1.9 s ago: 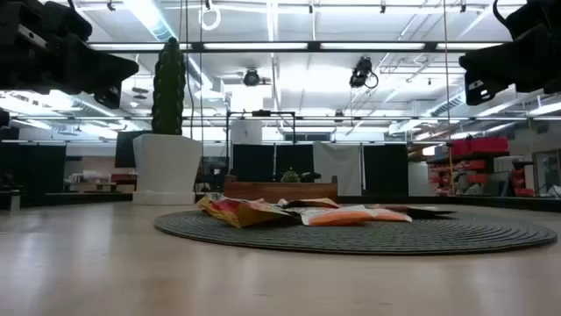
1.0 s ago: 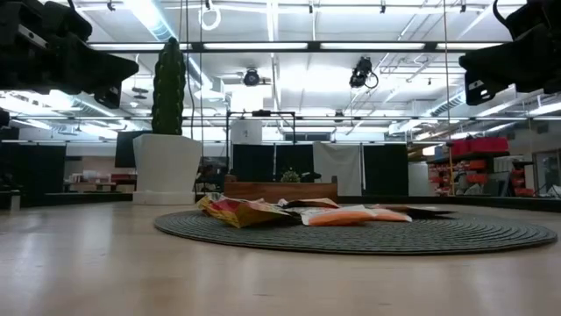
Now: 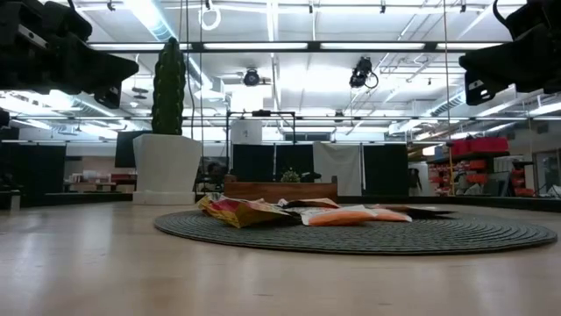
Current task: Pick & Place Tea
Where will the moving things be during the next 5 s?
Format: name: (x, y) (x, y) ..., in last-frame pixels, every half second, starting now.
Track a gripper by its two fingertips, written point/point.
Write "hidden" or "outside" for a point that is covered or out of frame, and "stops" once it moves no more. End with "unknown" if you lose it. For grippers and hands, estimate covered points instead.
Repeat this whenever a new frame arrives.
robot's left gripper: (139, 71)/(137, 70) (140, 72)/(138, 70) (142, 70)/(141, 68) (135, 1)/outside outside outside (188, 19)/(188, 16) (191, 23)/(191, 20) stops
robot's right gripper: (465, 60)/(460, 64) (463, 4)/(458, 10) outside outside outside (355, 1)/(357, 5) (347, 22)/(349, 30) (340, 21)/(347, 34) (351, 29)/(354, 40) (407, 121)/(393, 130) (409, 185)/(389, 188)

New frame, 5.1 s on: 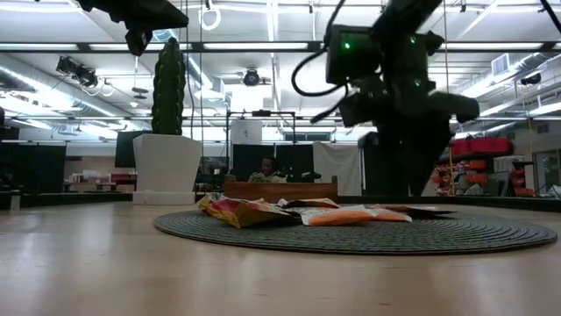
orange-red tea sachet: (415, 212) (415, 212) (423, 213) (419, 206) (388, 159) (300, 60) (293, 42) (285, 25) (279, 10) stops
robot's left gripper: (190, 26)/(190, 23) (190, 26)/(190, 23) (189, 28)/(189, 25) (189, 28)/(189, 25) (188, 27)/(188, 24) outside outside outside (257, 10)/outside stops
robot's right gripper: (415, 196)/(396, 198) (395, 202)/(382, 201) (404, 211)/(390, 210) (396, 210)/(395, 210) (377, 157)/(377, 157) (297, 46)/(297, 46) (292, 17)/(292, 17) (292, 12)/(292, 12) stops

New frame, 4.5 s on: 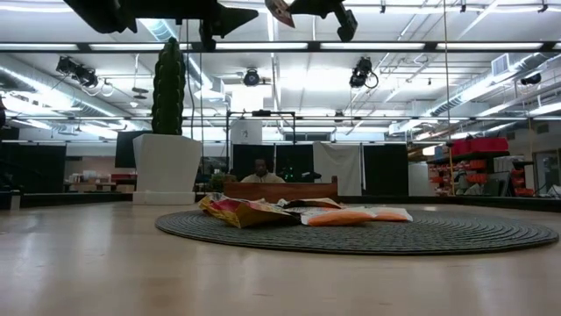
orange-red tea sachet: (279, 10) (280, 11) (281, 13) (282, 14) (280, 17) (277, 16) (269, 22) (271, 46) (261, 104) (253, 153) (251, 161)
robot's left gripper: (260, 12)/outside (260, 10)/outside (280, 7)/outside (282, 7)/outside (277, 11)/(279, 8) (276, 11)/(276, 10) (265, 18)/(265, 18) (269, 44)/(269, 44) (256, 119)/(256, 119) (254, 149)/(254, 149) (255, 159)/(254, 159)
robot's right gripper: (289, 9)/(289, 9) (289, 10)/(289, 10) (290, 12)/(290, 12) (291, 14)/(291, 14) (291, 16)/(291, 16) (284, 10)/(286, 14) outside/(325, 9) (329, 22)/(331, 27) (322, 41)/(323, 42) (312, 45)/(312, 45) (310, 42)/(310, 42)

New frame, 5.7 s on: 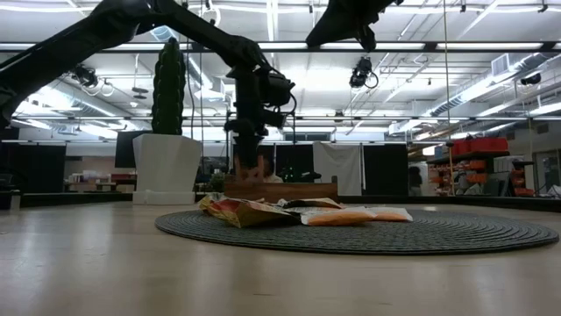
red tea sachet: (361, 208) (361, 208) (361, 208) (361, 208) (361, 208) (361, 208) (361, 208) (361, 208) (361, 208) (358, 206) (350, 194)
robot's left gripper: (250, 167)/(250, 167) (251, 168)/(251, 168) (255, 167)/(253, 168) (252, 164)/(250, 167) (265, 119)/(268, 118) (294, 34)/(294, 32) (291, 78)/(291, 77) (281, 60)/(281, 59) (278, 63)/(278, 62) (278, 63)/(279, 62) (278, 67)/(278, 66)
robot's right gripper: (308, 43)/(308, 43) (308, 43)/(308, 43) (308, 43)/(308, 43) (308, 43)/(308, 43) (337, 64)/(337, 64) (368, 126)/(369, 126) (376, 150)/(378, 157) (379, 190)/(382, 191) (371, 208)/(374, 206) (371, 213)/(373, 211) (356, 189)/(356, 189)

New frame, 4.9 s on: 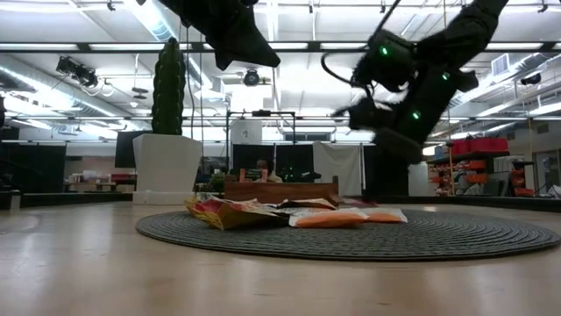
red tea sachet: (354, 202) (332, 161) (309, 120) (287, 79) (283, 74) (282, 75) (286, 72) (300, 47) (314, 21) (315, 16) (314, 15)
robot's left gripper: (278, 65)/(278, 64) (283, 64)/(285, 59) (280, 72)/(289, 45) (277, 75)/(287, 49) (268, 86)/(278, 60) (272, 76)/(275, 67) (276, 68)/(276, 68) (300, 21)/(300, 20) (304, 3)/(304, 3) (304, 3)/(304, 3) (298, 3)/outside
robot's right gripper: (363, 200)/(363, 200) (313, 113)/(313, 113) (297, 82)/(297, 82) (296, 78)/(296, 78) (291, 72)/(291, 72) (290, 72)/(290, 72) (301, 66)/(302, 66) (326, 43)/(334, 58) (318, 14)/(322, 33) (319, 19)/(319, 20) (324, 26)/(324, 27)

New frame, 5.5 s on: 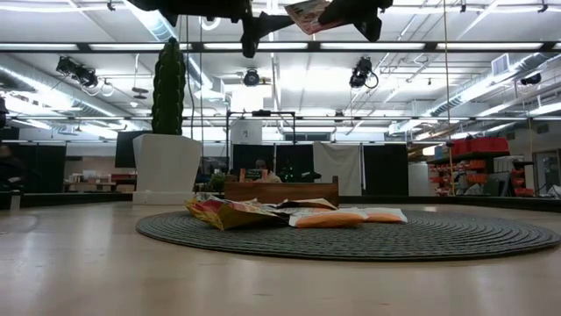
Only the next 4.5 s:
red tea sachet: (313, 15) (312, 11) (313, 8) (312, 4) (300, 27) (283, 80) (266, 140) (258, 164) (255, 175) (256, 174)
robot's left gripper: (299, 20)/outside (299, 16)/outside (299, 7)/outside outside (289, 10)/(289, 10) (292, 87)/(292, 87) (271, 135)/(271, 135) (262, 149)/(262, 149) (259, 161)/(259, 161) (262, 159)/(262, 159)
robot's right gripper: (321, 23)/(321, 23) (317, 18)/(318, 18) (316, 15)/(316, 15) (317, 6)/(317, 15) outside outside outside (336, 0)/(336, 0) stops

